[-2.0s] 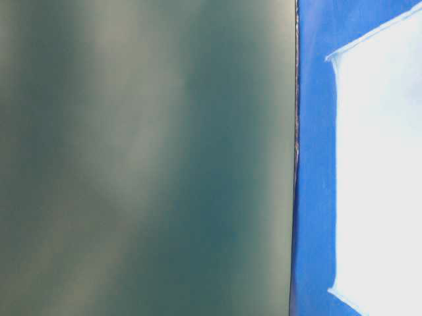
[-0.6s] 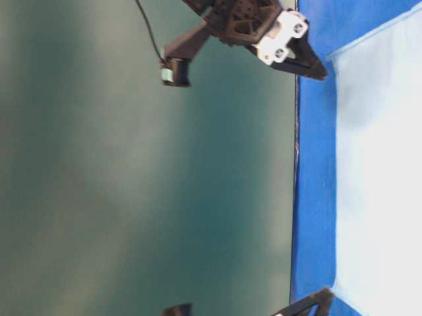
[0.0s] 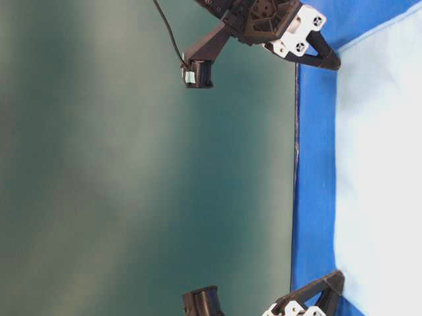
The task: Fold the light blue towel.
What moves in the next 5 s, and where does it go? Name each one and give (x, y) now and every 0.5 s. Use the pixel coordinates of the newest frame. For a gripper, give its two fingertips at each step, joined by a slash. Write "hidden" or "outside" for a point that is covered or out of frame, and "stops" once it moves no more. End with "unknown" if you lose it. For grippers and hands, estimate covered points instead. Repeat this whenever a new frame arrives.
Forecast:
light blue towel: (380, 166) (373, 169) (373, 171) (387, 164) (399, 160) (404, 160) stops
left gripper: (339, 271)/(343, 275) (324, 284)/(328, 288) (328, 293)/(332, 299) outside outside outside outside (339, 312)/(353, 315) (373, 314)/(390, 315) outside outside
right gripper: (338, 68)/(340, 65) (320, 73)/(322, 70) (322, 67)/(324, 64) (360, 47)/(363, 43) (400, 23)/(402, 18) (416, 10)/(421, 6) (386, 27)/(403, 23) (356, 44)/(363, 37) (394, 38)/(400, 32) stops

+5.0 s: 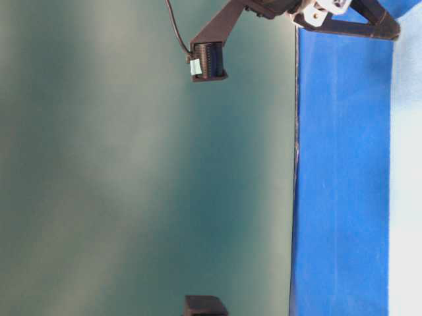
light blue towel: (405, 161) (358, 164) (321, 164) (309, 183) (320, 146) (321, 95) (317, 28) (342, 56) (373, 107) (376, 107) (377, 119)
left gripper: outside outside outside (219, 271)/(228, 280) (212, 162)/(222, 169) (219, 82)/(228, 89) outside outside (405, 136)/(415, 145) (386, 151)/(420, 167) (331, 198)/(373, 225)
right gripper: (397, 37)/(400, 31) (305, 27)/(308, 22) (249, 21)/(253, 16) (229, 65)/(233, 61) (204, 125)/(206, 121) (201, 114)/(203, 110) outside outside (264, 154)/(267, 151) (269, 154)/(273, 150) (259, 120)/(265, 117)

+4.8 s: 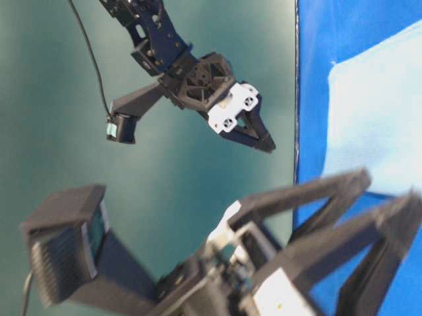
light blue towel: (377, 119) (377, 119) (377, 119) (377, 119) (377, 119) (377, 119) (377, 120) (373, 119) (370, 117) (366, 114) (387, 104)
left gripper: (367, 173)/(418, 196) (281, 233)/(311, 264) (237, 255)/(253, 287) (252, 225)/(263, 244) (266, 194)/(272, 202) (311, 177)/(316, 181) (329, 177)/(333, 181) (320, 172)/(324, 176) (317, 174)/(321, 179) (316, 178)/(321, 184) (381, 192)/(387, 199)
right gripper: (270, 151)/(275, 148) (244, 78)/(251, 74) (237, 40)/(245, 35) (259, 51)/(266, 46) (281, 62)/(286, 58) (324, 82)/(329, 78) (333, 89)/(337, 85) (330, 84)/(334, 80) (321, 76)/(325, 72) (311, 67)/(315, 63) (352, 42)/(356, 37)

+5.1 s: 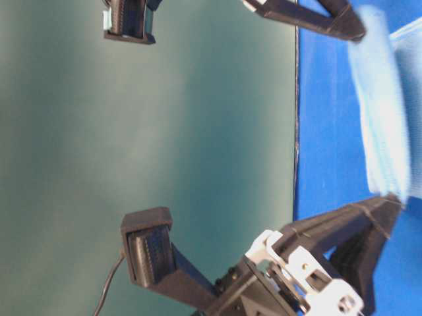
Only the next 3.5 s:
left gripper: (394, 196)/(400, 203) (414, 203)/(416, 210) (420, 207)/(421, 222) (344, 220)/(360, 240) outside outside outside outside
right gripper: (360, 39)/(365, 33) (396, 35)/(401, 29) (412, 35)/(419, 27) (354, 25)/(371, 14) outside outside outside outside

